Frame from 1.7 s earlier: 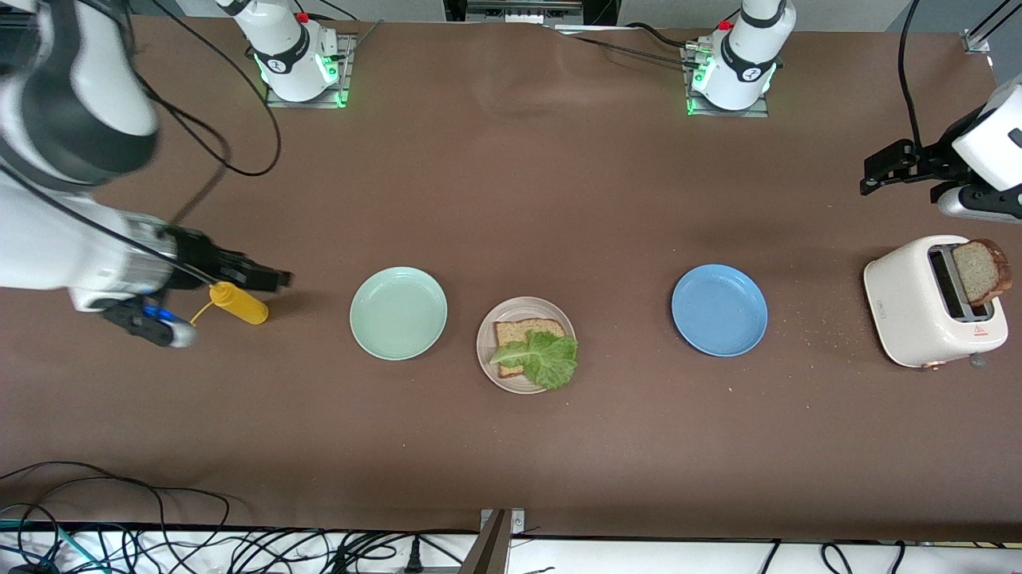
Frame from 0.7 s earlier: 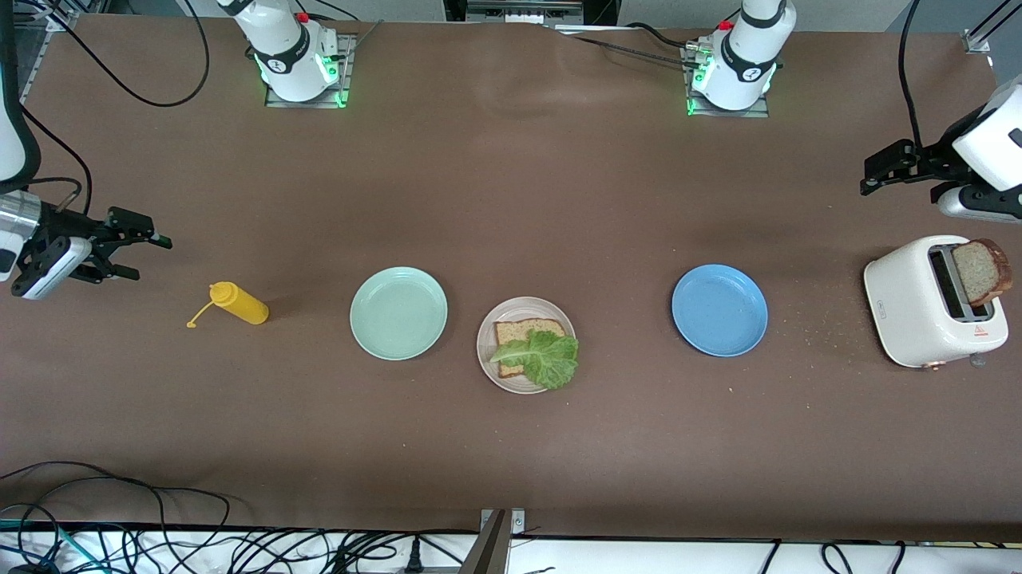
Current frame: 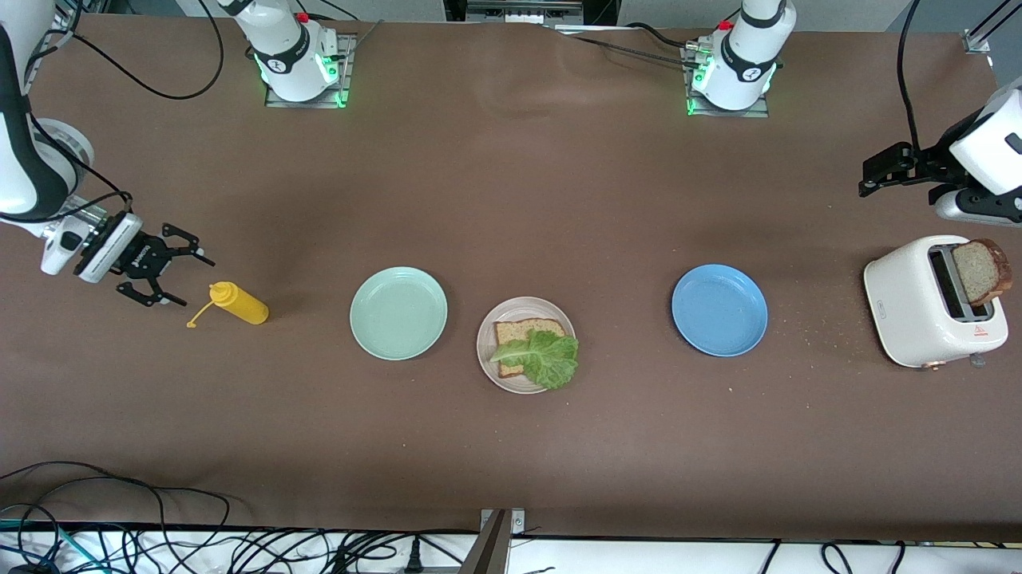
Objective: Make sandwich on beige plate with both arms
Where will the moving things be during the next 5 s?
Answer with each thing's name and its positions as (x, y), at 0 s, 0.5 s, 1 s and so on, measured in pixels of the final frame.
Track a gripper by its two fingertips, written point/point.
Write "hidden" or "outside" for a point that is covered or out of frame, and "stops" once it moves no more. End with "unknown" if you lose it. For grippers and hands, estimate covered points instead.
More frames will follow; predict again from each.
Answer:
yellow mustard bottle: (238, 301) (239, 303) (241, 305) (250, 319) (285, 345) (341, 353) (387, 343) (413, 322) (433, 310) (431, 308) (380, 326)
robot's right gripper: (187, 302)/(213, 266) (201, 318)/(226, 282) (230, 330)/(252, 295) (265, 331)/(275, 314) (289, 368)/(295, 357) (343, 370)/(348, 363) (375, 353)/(380, 346) (406, 329)/(410, 324) (413, 321)/(416, 318) (414, 318)/(417, 314) (373, 326)/(378, 321)

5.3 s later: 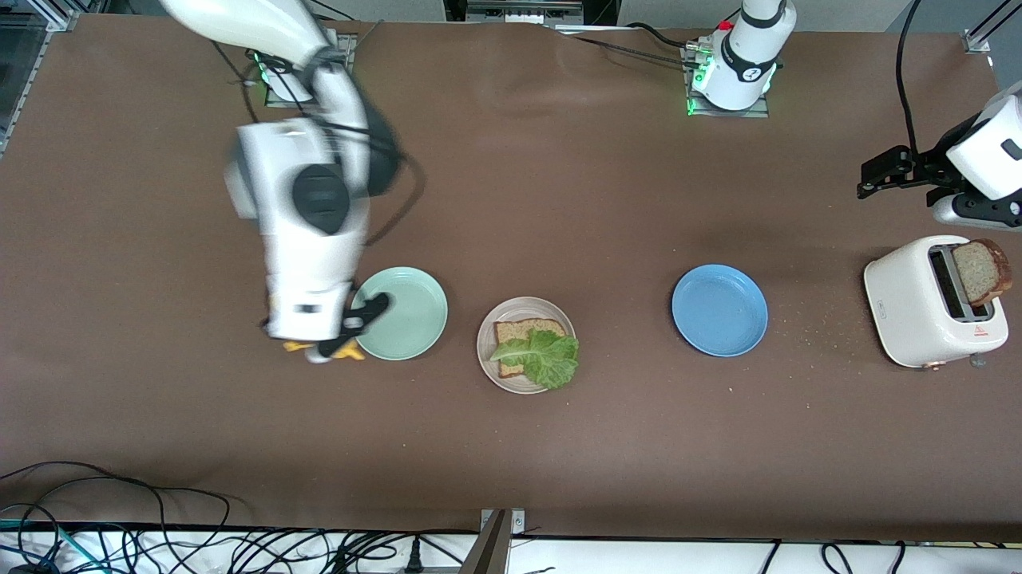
yellow mustard bottle: (326, 344) (213, 333) (198, 313) (216, 299) (230, 296) stops
brown-crusted bread slice: (979, 273) (979, 273) (979, 273) (979, 273) (979, 273) (979, 273) (977, 273) (967, 276) (957, 279) (920, 282) (794, 291)
robot's left gripper: (861, 191)/(925, 199) (859, 207)/(920, 213) (899, 225)/(957, 222) (933, 240)/(995, 238) (972, 244)/outside (970, 251)/outside (985, 252)/(1015, 251) (1000, 253)/(1006, 252) outside (959, 249)/(963, 250) (785, 275)/(786, 276)
robot's right gripper: (301, 328)/(309, 322) (203, 327)/(210, 320) (222, 314)/(224, 306) (246, 302)/(247, 294) (256, 302)/(258, 295) (260, 304)/(262, 297) (252, 318)/(258, 290) (210, 326)/(223, 285) (139, 327)/(151, 282) (72, 314)/(97, 274) (51, 306)/(83, 272)

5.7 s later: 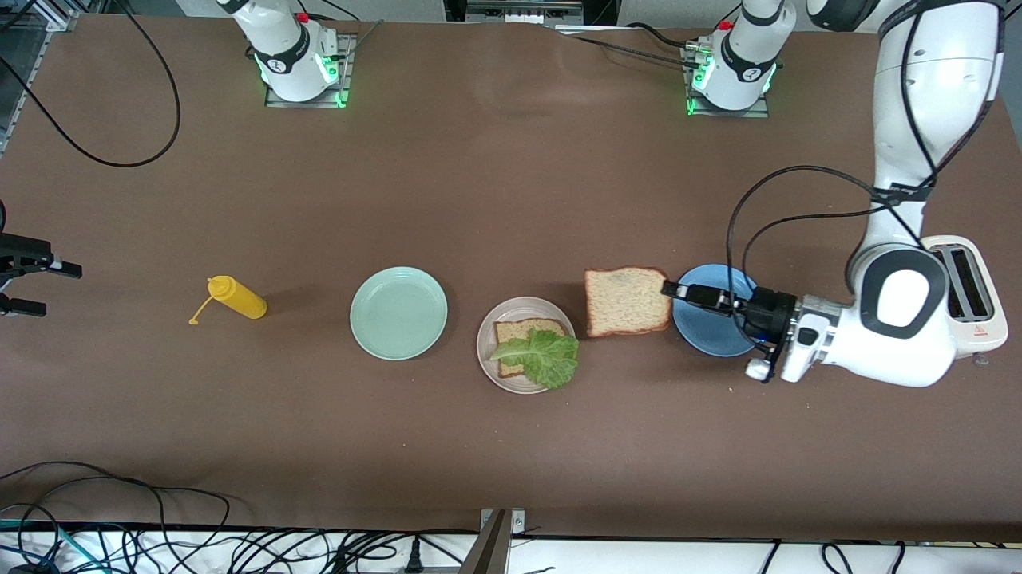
brown-crusted bread slice: (628, 301) (593, 302) (557, 319) (535, 333) (530, 339) stops
robot's left gripper: (665, 285)/(666, 286) (632, 286)/(632, 287) (579, 304)/(580, 305) (564, 313)/(565, 314) (554, 320)/(555, 320) (559, 321)/(563, 325) (566, 321)/(575, 332) (578, 328)/(588, 338) (623, 331)/(644, 339) (705, 324)/(742, 334) (783, 283)/(833, 293)

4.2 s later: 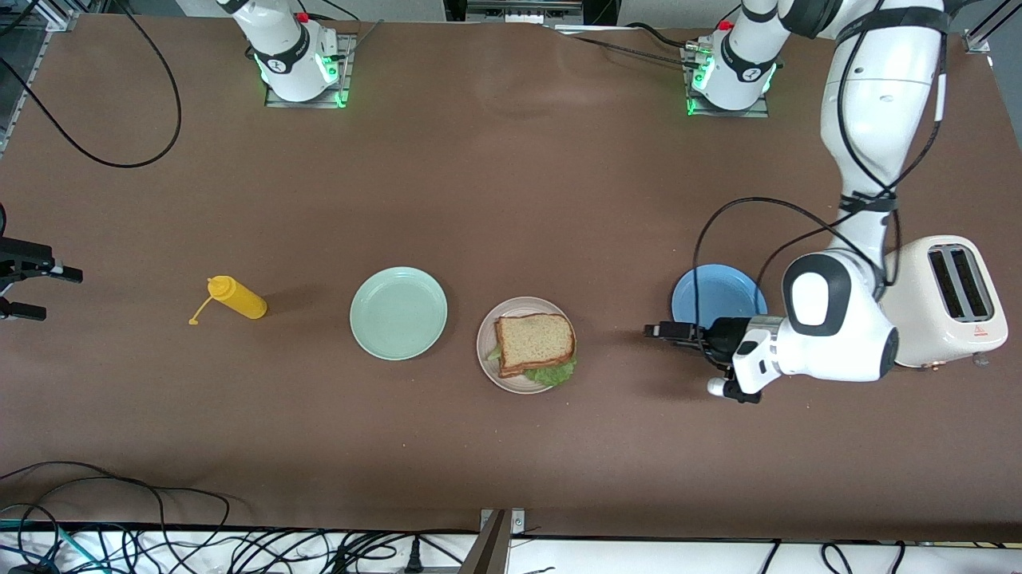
robot's left gripper: (647, 330)/(674, 339) (743, 308)/(787, 319) (797, 271)/(849, 280) (830, 261)/(886, 266) (875, 246)/(937, 249) (890, 214)/(957, 219) (869, 198)/(938, 205) (873, 196)/(942, 203) (872, 199)/(940, 207) (866, 202)/(934, 210) (864, 202)/(932, 210)
robot's right gripper: (48, 313)/(82, 279) (52, 313)/(86, 279) (61, 321)/(97, 286) (69, 322)/(104, 287) (80, 325)/(116, 290) (95, 329)/(131, 292) stops

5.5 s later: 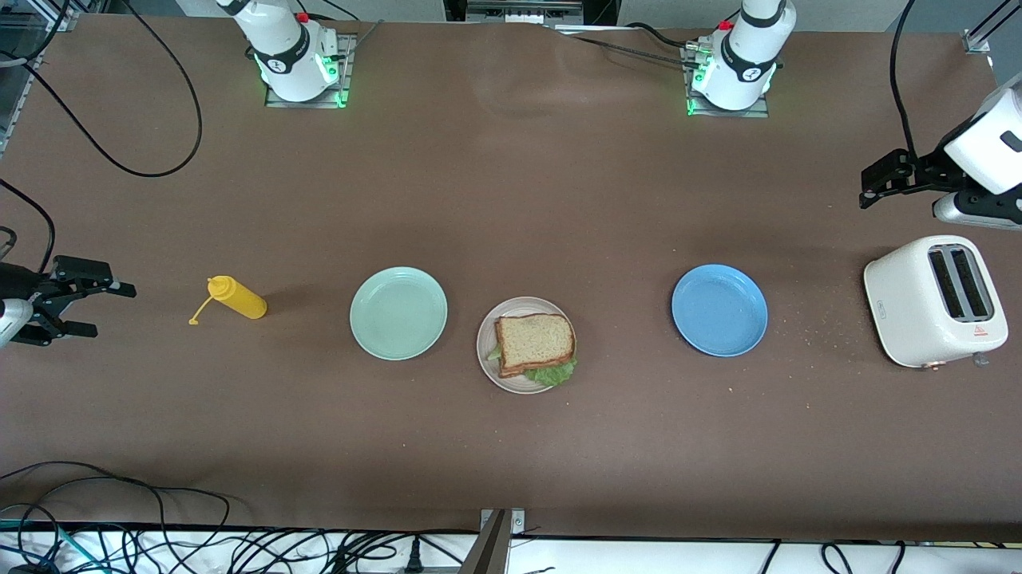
robot's right gripper: (98, 329)/(134, 293) (99, 329)/(134, 293) (99, 329)/(134, 293) (99, 329)/(135, 293) (107, 329)/(143, 295) (109, 310)/(161, 293) (97, 288)/(159, 281) (88, 286)/(150, 281) (88, 287)/(150, 282) (95, 291)/(158, 285) (98, 291)/(161, 285)

